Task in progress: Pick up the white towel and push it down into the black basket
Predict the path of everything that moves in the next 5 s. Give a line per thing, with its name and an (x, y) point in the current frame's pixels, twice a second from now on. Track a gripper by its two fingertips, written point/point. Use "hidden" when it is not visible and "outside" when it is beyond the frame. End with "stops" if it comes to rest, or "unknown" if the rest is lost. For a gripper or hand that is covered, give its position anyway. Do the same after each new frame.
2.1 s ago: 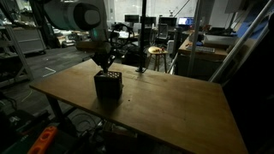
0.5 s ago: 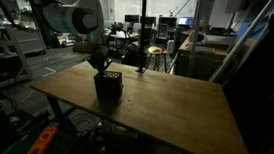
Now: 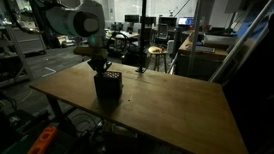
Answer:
gripper: (102, 78)/(101, 77) (102, 79)/(100, 79) (102, 80)/(100, 80) (102, 80)/(101, 80) (106, 79)/(104, 79) (108, 76)/(107, 75) (108, 70)/(106, 70) (105, 68)/(104, 68) (103, 69)/(102, 69) (103, 72)/(101, 72) (104, 74)/(102, 73)

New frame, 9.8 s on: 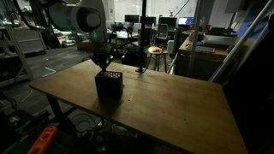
gripper: (105, 72)/(104, 72) (106, 69)/(104, 69) (105, 69)/(104, 69) (105, 70)/(104, 69) (104, 72)/(102, 72) (105, 71)/(104, 71) (108, 71)/(106, 71) (108, 75)/(107, 75) (106, 78)/(105, 78) stops

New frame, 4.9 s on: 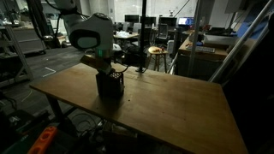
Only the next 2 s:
gripper: (105, 79)/(104, 78) (108, 77)/(107, 77) (111, 71)/(110, 71) (119, 65)/(118, 65) (122, 57)/(120, 56)

